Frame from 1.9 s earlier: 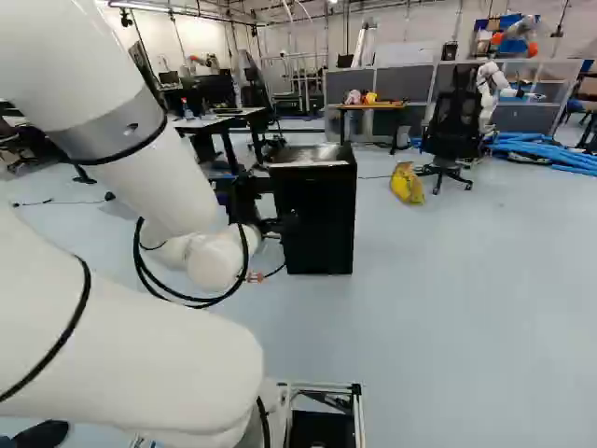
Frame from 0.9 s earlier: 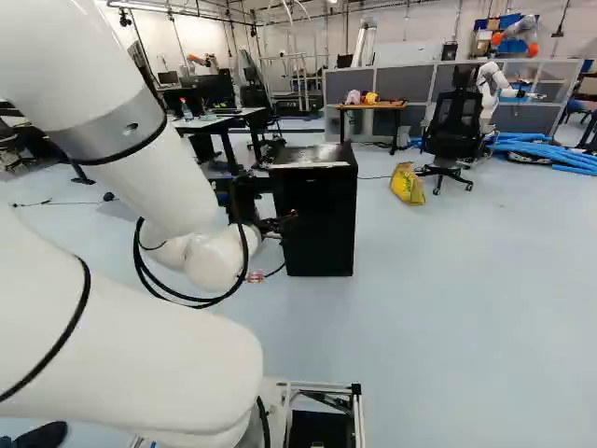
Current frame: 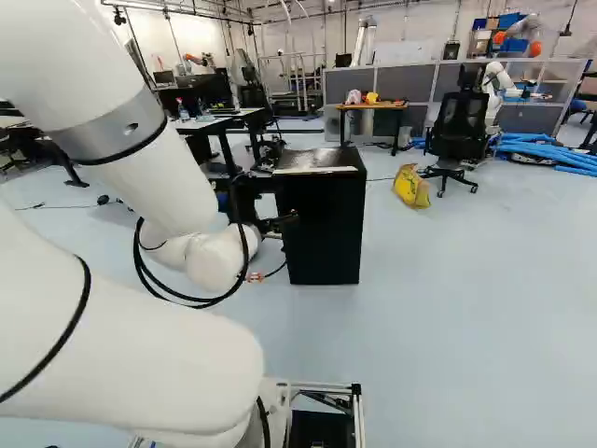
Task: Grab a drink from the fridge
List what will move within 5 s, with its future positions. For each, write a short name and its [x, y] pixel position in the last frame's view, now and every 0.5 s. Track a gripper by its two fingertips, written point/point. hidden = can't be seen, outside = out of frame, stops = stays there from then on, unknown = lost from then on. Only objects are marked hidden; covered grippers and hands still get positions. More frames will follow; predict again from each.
black mini fridge door: [322, 230] [326, 235] [329, 241] [329, 245] [328, 249] stops
black gripper with orange fingertips: [274, 217]/[297, 215] [274, 217]/[297, 215] [274, 217]/[297, 215] [274, 217]/[297, 215] [274, 217]/[297, 215] [271, 214]/[295, 213] [267, 210]/[292, 211] [262, 206]/[289, 209] [257, 202]/[287, 207] [255, 198]/[288, 205] [257, 196]/[292, 204]

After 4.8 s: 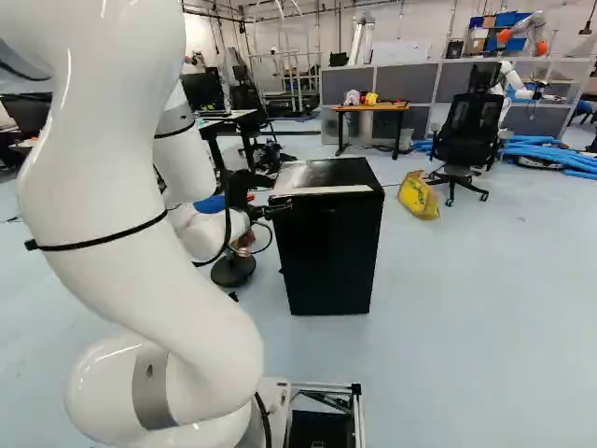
black gripper with orange fingertips: [255, 196]/[290, 203] [261, 197]/[295, 206] [263, 200]/[296, 210] [265, 204]/[297, 214] [266, 205]/[296, 216] [266, 203]/[294, 213] stops

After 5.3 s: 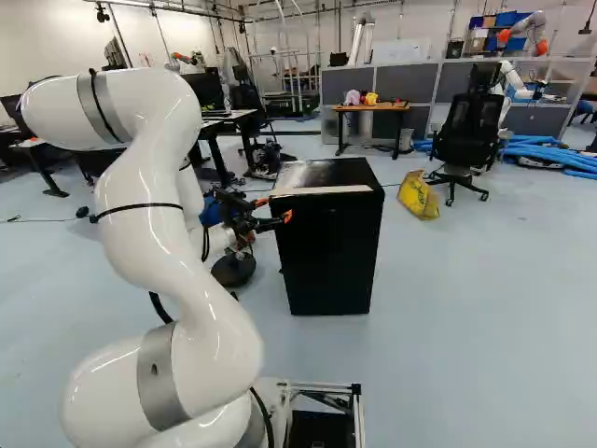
black mini fridge door: [328, 253] [328, 253] [328, 254] [327, 259] [328, 262] [328, 263] [329, 265] [331, 269] [333, 273] [337, 276] [342, 279]
black gripper with orange fingertips: [268, 200]/[291, 214] [270, 201]/[294, 216] [273, 201]/[296, 218] [279, 203]/[299, 221] [281, 206]/[302, 225] [283, 209]/[304, 230] [286, 212]/[305, 235] [290, 219]/[308, 243] [295, 227]/[310, 253] [304, 235]/[315, 264] [316, 242]/[320, 276]

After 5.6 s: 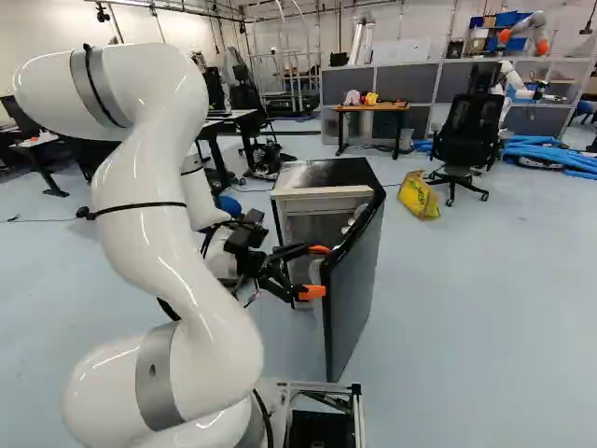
black mini fridge door: [348, 283] [352, 286] [356, 290] [361, 292] [371, 294] [383, 296] [394, 296] [405, 296] [412, 295] stops
red soda can: [346, 240] [350, 243] [354, 245] [359, 247] [367, 249] [374, 250] [381, 251] [388, 251] [394, 250] stops
black gripper with orange fingertips: [330, 251]/[326, 291] [342, 257]/[328, 299] [354, 259]/[332, 301] [364, 258]/[340, 299] [379, 256]/[351, 297] [395, 256]/[361, 294] [413, 256]/[376, 292] [430, 254]/[391, 290] [437, 249]/[404, 287] [438, 244]/[416, 286] [431, 233]/[425, 277]

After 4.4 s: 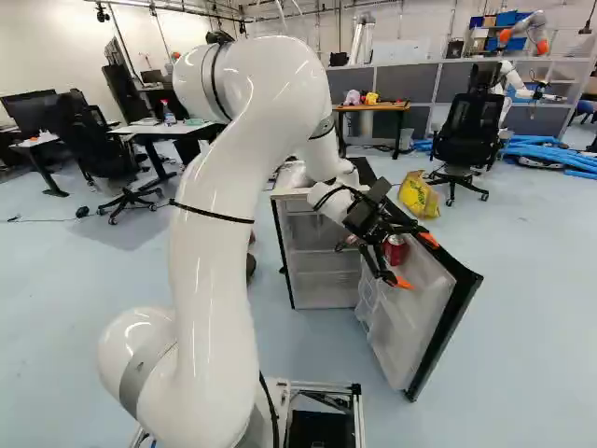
black gripper with orange fingertips: [439, 246]/[414, 287] [434, 234]/[425, 279] [418, 226]/[425, 268] [396, 219]/[416, 256] [367, 216]/[396, 247] [346, 218]/[376, 246] [345, 229]/[375, 259] [348, 239]/[376, 267] [348, 240]/[375, 270] [350, 241]/[375, 272] [353, 240]/[376, 270]

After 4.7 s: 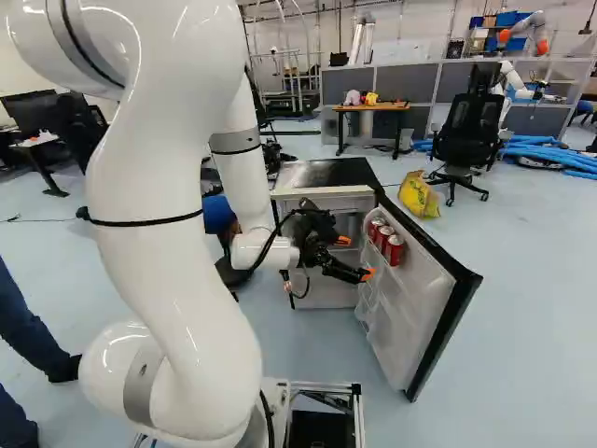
black gripper with orange fingertips: [352, 242]/[375, 273] [354, 238]/[376, 269] [357, 234]/[377, 265] [360, 231]/[378, 261] [364, 230]/[382, 261] [366, 231]/[385, 260] [369, 233]/[385, 258] [373, 235]/[387, 258] [378, 238]/[392, 260] stops

